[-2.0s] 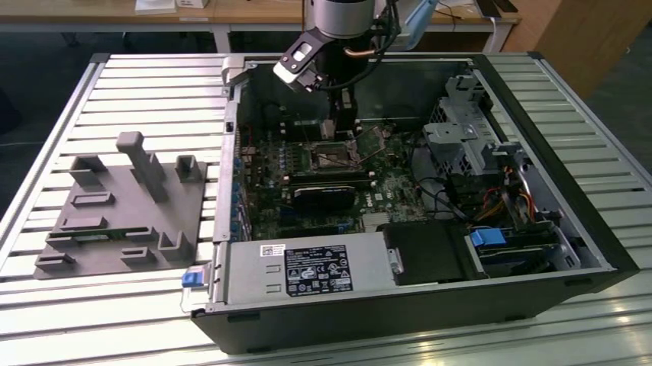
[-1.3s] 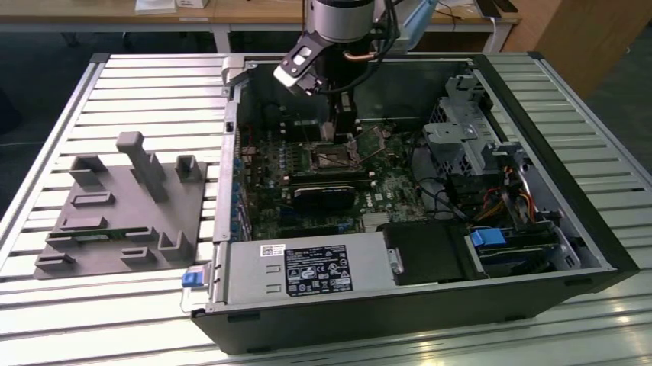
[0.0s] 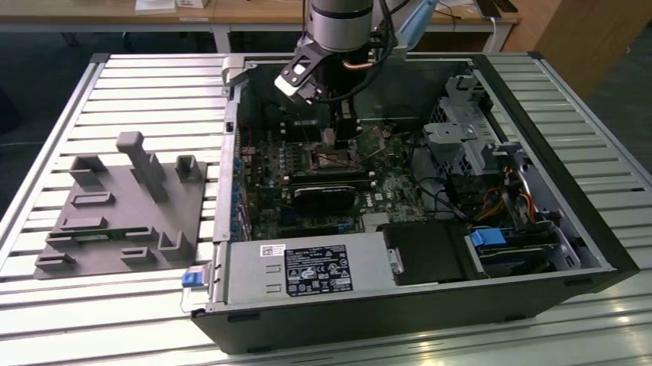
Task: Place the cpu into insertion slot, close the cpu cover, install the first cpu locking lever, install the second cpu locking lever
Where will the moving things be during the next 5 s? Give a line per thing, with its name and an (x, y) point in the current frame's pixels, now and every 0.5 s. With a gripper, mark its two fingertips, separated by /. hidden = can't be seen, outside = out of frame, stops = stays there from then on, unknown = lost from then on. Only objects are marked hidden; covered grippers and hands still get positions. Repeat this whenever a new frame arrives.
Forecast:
silver CPU chip: (333, 137) (334, 140) (334, 144) (334, 146) (334, 147) (332, 149) stops
gripper: (340, 155)/(336, 137) (340, 158)/(336, 140) (340, 161)/(336, 143) (339, 163)/(336, 145) (339, 164)/(335, 147) (337, 166)/(334, 149) stops

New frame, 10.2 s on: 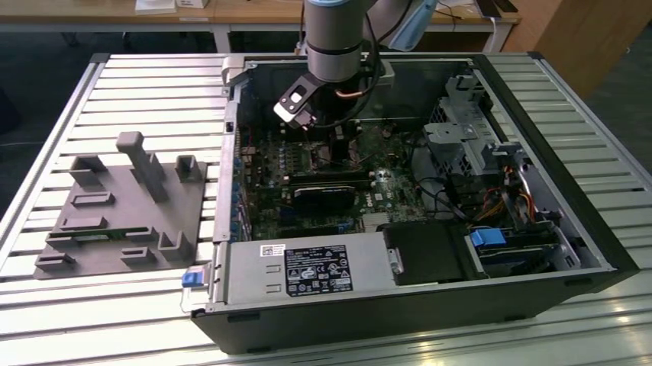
gripper: (335, 171)/(331, 149) (335, 170)/(331, 148) (335, 168)/(331, 146) (335, 165)/(332, 150) (334, 162)/(332, 153) (333, 158)/(333, 158) stops

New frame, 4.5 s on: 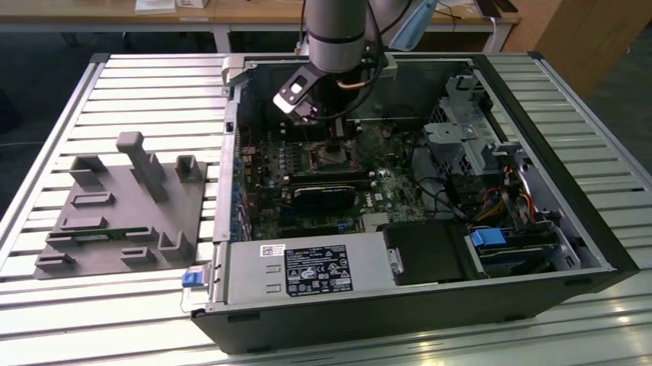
gripper: (333, 157)/(333, 156) (333, 154)/(333, 154) (334, 149)/(334, 148) (334, 151)/(334, 150) (335, 150)/(335, 150) (336, 146)/(336, 146) (341, 146)/(341, 146) (344, 144)/(344, 144) (345, 142)/(345, 142) (350, 141)/(350, 141) (355, 141)/(355, 141)

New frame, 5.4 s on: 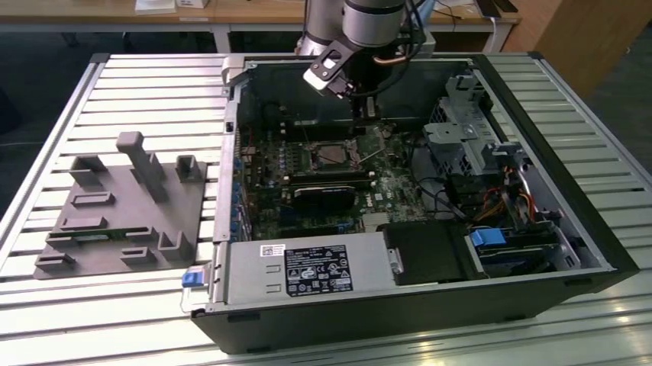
gripper: (357, 141)/(357, 141) (361, 141)/(361, 140) (364, 140)/(364, 140) (366, 140)/(366, 140) (369, 140)/(369, 140) (372, 140)/(372, 140) (374, 140)/(374, 140) (376, 140)/(376, 139) (379, 140)/(379, 139) stops

